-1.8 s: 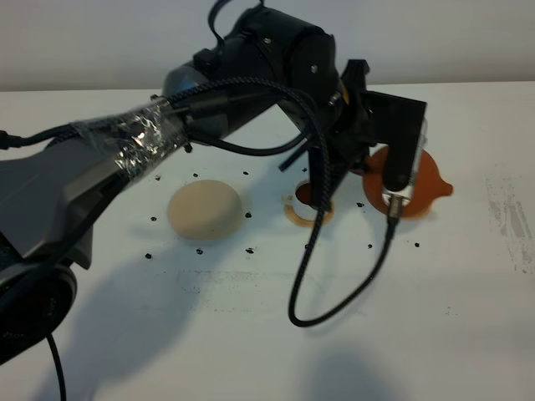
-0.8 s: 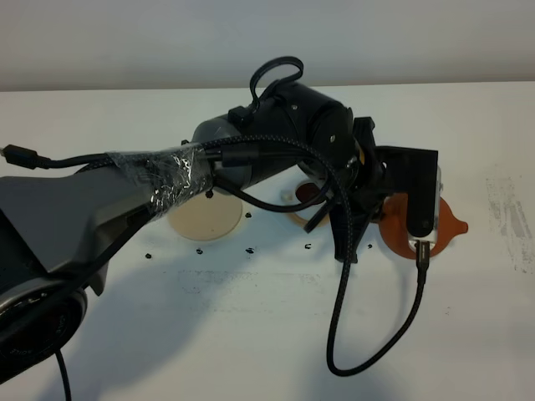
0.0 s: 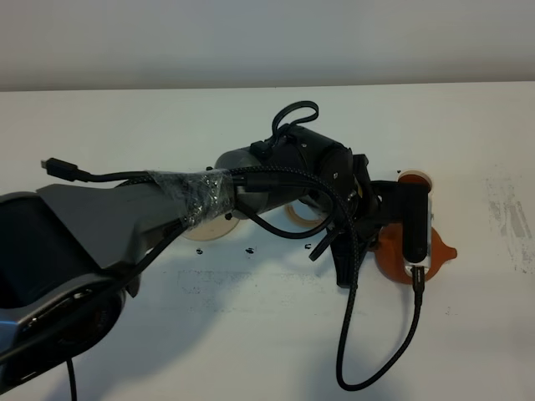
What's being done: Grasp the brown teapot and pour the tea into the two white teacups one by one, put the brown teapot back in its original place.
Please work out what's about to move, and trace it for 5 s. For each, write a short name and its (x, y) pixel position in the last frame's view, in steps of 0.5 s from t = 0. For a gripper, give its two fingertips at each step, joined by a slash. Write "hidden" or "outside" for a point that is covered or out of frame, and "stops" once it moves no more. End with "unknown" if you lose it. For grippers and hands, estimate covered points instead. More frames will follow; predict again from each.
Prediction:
brown teapot: (410, 251) (405, 232) (369, 186) (286, 145) (222, 140) (181, 168) (169, 188) (180, 190) (193, 199) stops
black robot gripper: (372, 249)/(374, 239) (365, 230)/(367, 220) (328, 187)/(329, 177) (245, 150)/(245, 140) (177, 147)/(177, 137) (138, 182)/(136, 172) (135, 208)/(129, 199) (153, 213)/(146, 205) (169, 223)/(161, 215) stops

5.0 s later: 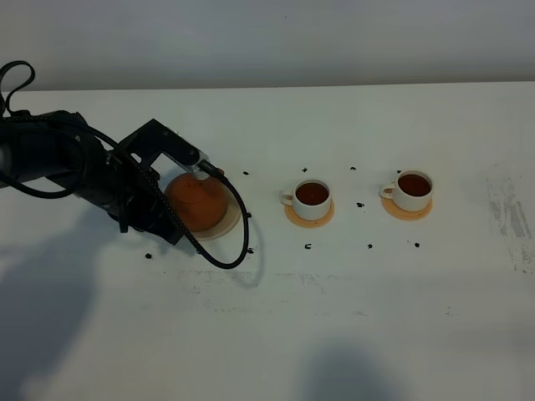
black robot gripper: (171, 225)/(163, 217) (172, 225)/(164, 217) (178, 230)/(158, 212) (173, 200)/(155, 181) (120, 184)/(102, 162) outside outside outside outside outside outside

